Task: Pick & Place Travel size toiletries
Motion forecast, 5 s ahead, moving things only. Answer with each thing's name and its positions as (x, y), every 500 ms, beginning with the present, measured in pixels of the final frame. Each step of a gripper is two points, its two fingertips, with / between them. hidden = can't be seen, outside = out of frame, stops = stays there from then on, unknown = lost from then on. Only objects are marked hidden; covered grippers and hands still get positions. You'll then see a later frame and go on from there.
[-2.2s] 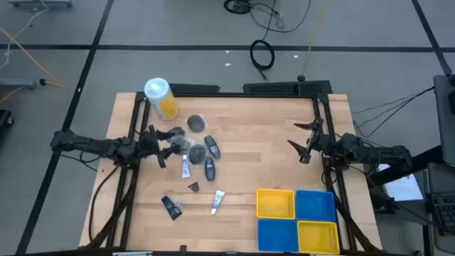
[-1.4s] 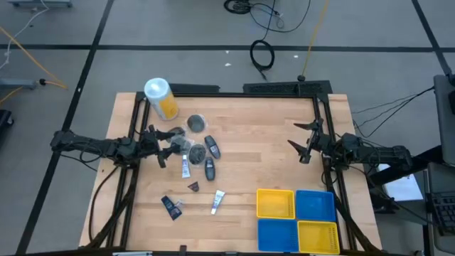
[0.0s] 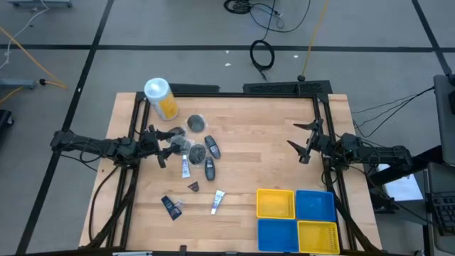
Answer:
small dark squeeze tube: (193, 187) (193, 187) (193, 187) (193, 187) (193, 187) (193, 187) (193, 187) (194, 187) (196, 185) (206, 173) (216, 161)
robot's left gripper: (177, 135)/(181, 146) (177, 134)/(181, 145) (176, 132)/(180, 143) (180, 143)/(180, 154) (188, 164)/(185, 176) (193, 174)/(190, 187) (198, 178)/(198, 191) (196, 179)/(197, 190) (197, 184)/(197, 185) (203, 182)/(203, 182) (217, 156)/(217, 157)

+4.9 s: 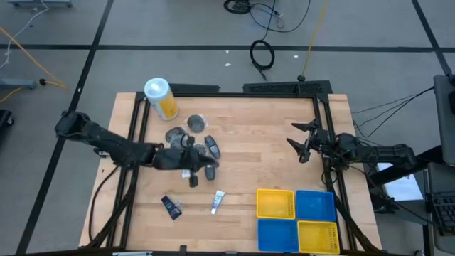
small dark squeeze tube: (215, 164) (227, 149) (236, 150) (246, 151) (253, 152) (253, 152) (254, 153) (254, 153) (254, 154) (254, 154) (260, 156)
robot's left gripper: (215, 160)/(215, 160) (225, 145)/(225, 145) (241, 148)/(241, 148) (249, 148)/(249, 149) (251, 148)/(251, 148) (251, 148)/(251, 148) (251, 148)/(251, 148) (251, 148)/(251, 148) (251, 148)/(251, 148) (251, 148)/(251, 149) (247, 139)/(248, 151)
robot's right gripper: (286, 138)/(291, 125) (272, 147)/(275, 133) (258, 158)/(258, 142) (252, 164)/(251, 147) (251, 163)/(251, 146) (251, 163)/(251, 146) (249, 161)/(249, 149) (248, 157)/(248, 151) (248, 157)/(248, 151) (248, 157)/(248, 151) (253, 155)/(253, 149)

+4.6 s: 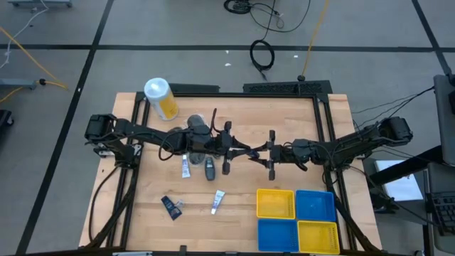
small dark squeeze tube: (254, 154) (261, 156) (271, 163) (286, 181) (295, 192) (303, 197) (311, 201) (313, 204) (313, 207) stops
robot's left gripper: (251, 147)/(251, 150) (246, 138)/(246, 151) (239, 141)/(240, 153) (238, 142)/(239, 154) (237, 140)/(239, 152) (237, 140)/(239, 152) (237, 140)/(239, 152) (237, 140)/(239, 152) (234, 142)/(236, 153) (227, 147)/(228, 158) (220, 136)/(223, 147)
robot's right gripper: (248, 158)/(248, 151) (254, 155)/(255, 149) (272, 169)/(272, 163) (289, 189)/(288, 184) (302, 202)/(301, 197) (316, 208)/(316, 204) (322, 210)/(322, 206) (321, 212)/(323, 204) (314, 215)/(313, 208) (290, 194)/(286, 185) (277, 171)/(275, 161)

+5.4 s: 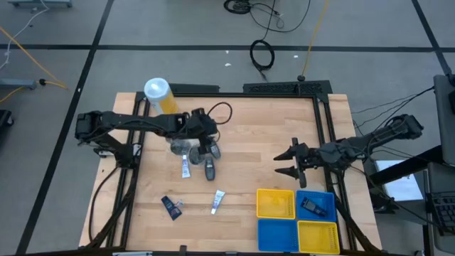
dark gray roll-on deodorant: (213, 146) (213, 146) (213, 146) (213, 146) (213, 147) (213, 148) (220, 149) (233, 151) (246, 152) (255, 154) (260, 156)
robot's left gripper: (212, 125)/(214, 136) (215, 118)/(213, 129) (213, 129)/(206, 136) (214, 136)/(206, 142) (212, 141)/(204, 146) (211, 143)/(205, 147) (213, 138)/(208, 145) (233, 135)/(232, 145) (254, 145)/(252, 156) (265, 157)/(263, 167) (269, 154)/(269, 164)
robot's right gripper: (274, 169)/(273, 159) (274, 169)/(273, 159) (275, 171)/(273, 161) (275, 172)/(273, 162) (275, 172)/(273, 162) (275, 172)/(274, 162) (275, 172)/(274, 162) (275, 172)/(274, 162) (275, 170)/(273, 159) (268, 166)/(267, 154) (263, 166)/(263, 150)

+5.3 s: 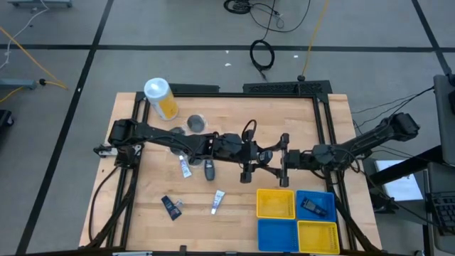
dark gray roll-on deodorant: (264, 157) (264, 158) (266, 158) (271, 168) (282, 190) (296, 213) (308, 230) (313, 235) stops
robot's left gripper: (269, 152)/(269, 162) (269, 152)/(269, 163) (269, 152)/(268, 164) (258, 147)/(259, 164) (253, 153)/(253, 168) stops
robot's right gripper: (259, 167)/(259, 151) (259, 165)/(259, 154) (259, 165)/(260, 154) (266, 172)/(265, 161) (277, 195)/(275, 185) (296, 230)/(295, 221) (307, 245)/(309, 237) (316, 249)/(319, 241) (317, 242)/(322, 234) (317, 243)/(322, 233) (316, 246)/(321, 234)

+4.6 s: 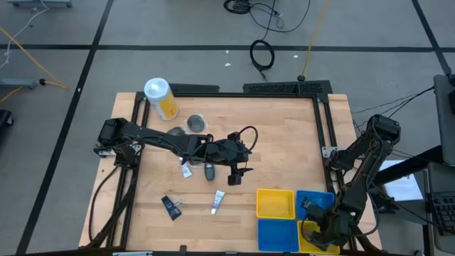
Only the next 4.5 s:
robot's left gripper: (253, 153)/(253, 168) (249, 154)/(249, 169) (218, 149)/(219, 163) (199, 140)/(206, 152) (199, 143)/(209, 149) (211, 138)/(214, 149) (210, 138)/(209, 149) (208, 143)/(205, 154) (204, 148)/(204, 149) (207, 144)/(207, 144)
robot's right gripper: (316, 243)/(322, 233) (312, 250)/(316, 237) (280, 236)/(279, 222) (261, 211)/(260, 196) (255, 200)/(255, 185) stops

